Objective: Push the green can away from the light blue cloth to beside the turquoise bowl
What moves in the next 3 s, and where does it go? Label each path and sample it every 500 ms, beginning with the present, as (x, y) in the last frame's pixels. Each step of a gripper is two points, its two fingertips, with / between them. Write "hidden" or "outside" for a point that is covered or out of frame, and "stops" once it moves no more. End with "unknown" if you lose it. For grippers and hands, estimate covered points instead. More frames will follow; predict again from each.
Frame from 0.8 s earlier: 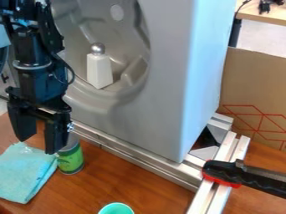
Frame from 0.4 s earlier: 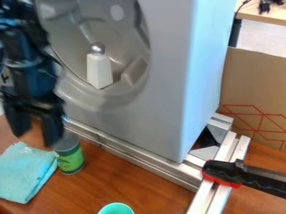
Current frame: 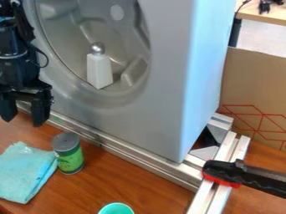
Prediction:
green can: (68, 154) (69, 154) (71, 155) (101, 174) (125, 192) (131, 200) (131, 200)
black robot gripper: (8, 121)/(37, 126) (19, 129)/(44, 139) (19, 129)/(44, 142) (58, 144)/(79, 159) (87, 158)/(106, 174) (69, 148)/(91, 164) (44, 134)/(71, 148)

